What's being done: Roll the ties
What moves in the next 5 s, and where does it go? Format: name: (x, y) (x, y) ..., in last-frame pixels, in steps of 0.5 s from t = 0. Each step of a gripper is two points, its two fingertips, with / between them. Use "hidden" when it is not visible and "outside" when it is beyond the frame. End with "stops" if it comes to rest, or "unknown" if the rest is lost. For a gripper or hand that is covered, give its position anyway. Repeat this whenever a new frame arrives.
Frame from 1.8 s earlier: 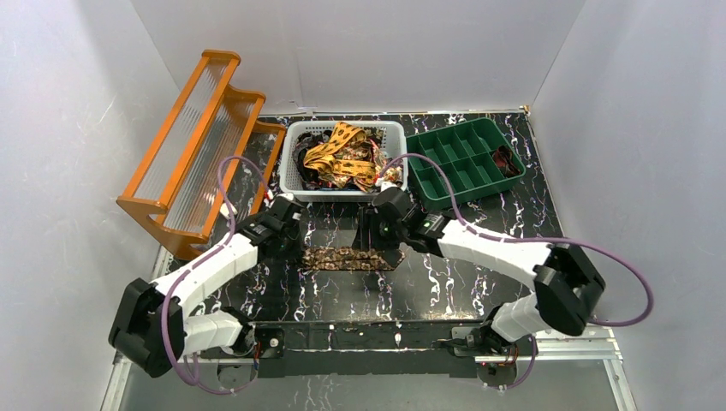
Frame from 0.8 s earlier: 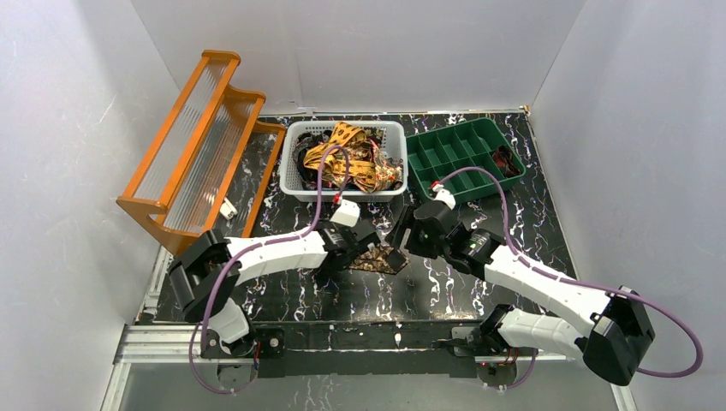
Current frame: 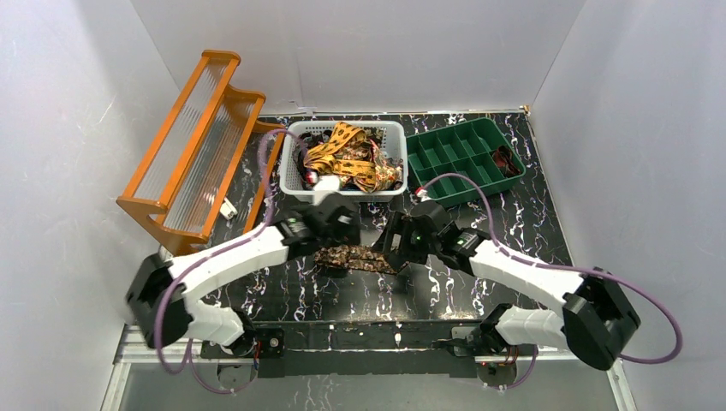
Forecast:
robot's left gripper: (324, 236)/(355, 233) (288, 254)/(317, 242) (284, 253)/(312, 239) (280, 263)/(307, 249) (281, 269)/(308, 254) (286, 268)/(312, 253) (293, 268)/(318, 255) (299, 269)/(322, 256) (312, 266)/(334, 256) (327, 262)/(340, 255) (331, 262)/(335, 260)
robot's right gripper: (372, 248)/(397, 256) (328, 273)/(345, 248) (318, 267)/(328, 238) (324, 273)/(329, 253) (328, 281)/(331, 259) (335, 260)/(355, 236) (347, 265)/(365, 265) (348, 263)/(362, 264) (350, 259)/(357, 261) stops

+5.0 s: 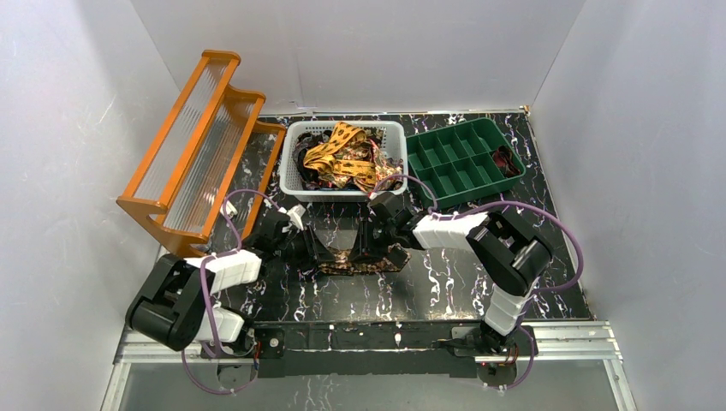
brown patterned tie: (360, 262) (354, 262) (349, 262) (344, 262) (343, 257) stops
robot's left gripper: (331, 262)/(335, 260) (325, 259)/(329, 257) (320, 257)/(324, 254) (314, 255)/(319, 253) (310, 244)/(316, 244) (311, 244)/(318, 245) (327, 247)/(343, 252) (338, 244)/(365, 249) (296, 249)/(324, 242) (302, 257)/(326, 247) (313, 261)/(334, 251)
robot's right gripper: (350, 259)/(356, 260) (359, 248)/(371, 249) (361, 261)/(371, 262) (359, 264)/(373, 265) (367, 252)/(384, 253) (385, 251)/(405, 256) (392, 246)/(416, 254) (389, 249)/(414, 257) (352, 247)/(374, 254) (343, 250)/(358, 255) (350, 256)/(359, 259)

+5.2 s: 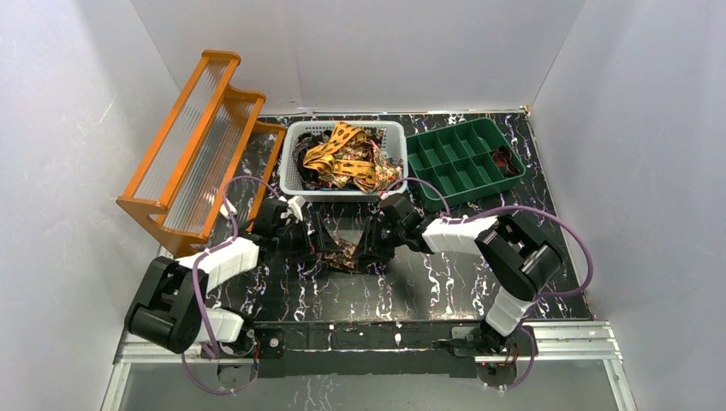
brown patterned tie: (348, 255) (352, 258) (354, 257) (351, 254) (350, 251) (358, 246) (363, 252) stops
robot's left gripper: (320, 259)/(340, 249) (331, 257)/(346, 248) (339, 262)/(350, 254) (345, 262)/(349, 260) (345, 260)/(350, 260) (352, 251)/(357, 253) (354, 261)/(358, 264) (358, 259)/(360, 262) (361, 251)/(364, 254) stops
robot's right gripper: (353, 256)/(362, 260) (355, 258)/(363, 261) (356, 258)/(362, 261) (356, 258)/(364, 261) (360, 240)/(379, 239) (369, 242)/(384, 229) (371, 239)/(376, 228) (374, 246)/(371, 237) (374, 254)/(369, 246) (370, 257)/(365, 247) (365, 259)/(364, 252)

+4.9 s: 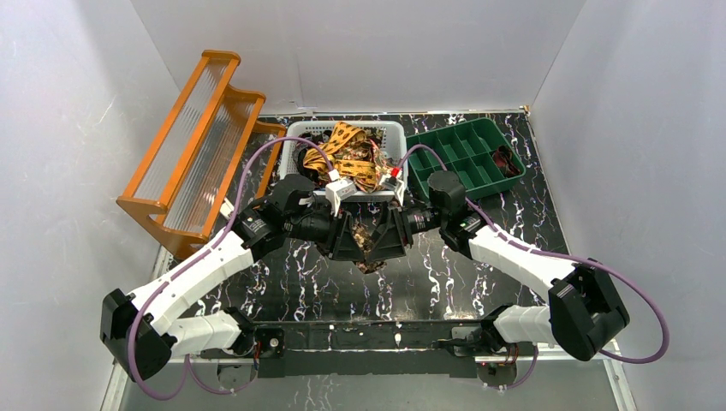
brown patterned tie: (368, 249) (368, 251) (369, 253) (368, 250) (378, 218) (415, 185) (474, 163) (489, 162) (489, 165) stops
robot's left gripper: (361, 254)/(364, 256) (361, 254)/(365, 257) (361, 256)/(364, 258) (355, 247)/(366, 254) (325, 221)/(350, 227) (317, 222)/(344, 225) (322, 228)/(348, 233) (325, 232)/(350, 238) stops
robot's right gripper: (365, 259)/(363, 251) (365, 261)/(364, 255) (365, 259)/(364, 258) (364, 261)/(365, 259) (367, 236)/(371, 235) (424, 179)/(431, 178) (484, 165)/(490, 166) (487, 166)/(493, 166) (489, 170)/(495, 170) (490, 170)/(496, 170) (486, 176)/(492, 176)

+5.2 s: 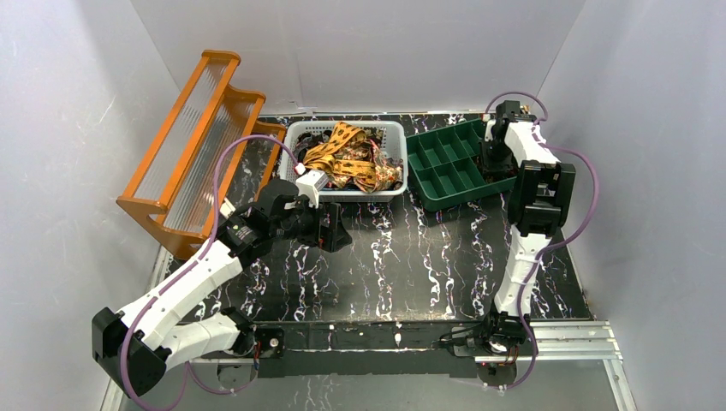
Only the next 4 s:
robot's left gripper: (327, 232)/(352, 239) (327, 232)/(352, 239) (327, 233)/(352, 240) (317, 226)/(345, 231) (282, 215)/(316, 212) (265, 216)/(299, 210) (253, 201)/(287, 193) (240, 191)/(275, 181) (240, 193)/(275, 184)
robot's right gripper: (484, 180)/(490, 180) (481, 180)/(491, 180) (479, 171)/(498, 171) (474, 150)/(501, 154) (418, 204)/(443, 206) (370, 232)/(401, 222) (397, 192)/(432, 184) (428, 173)/(462, 175) (426, 181)/(459, 184)

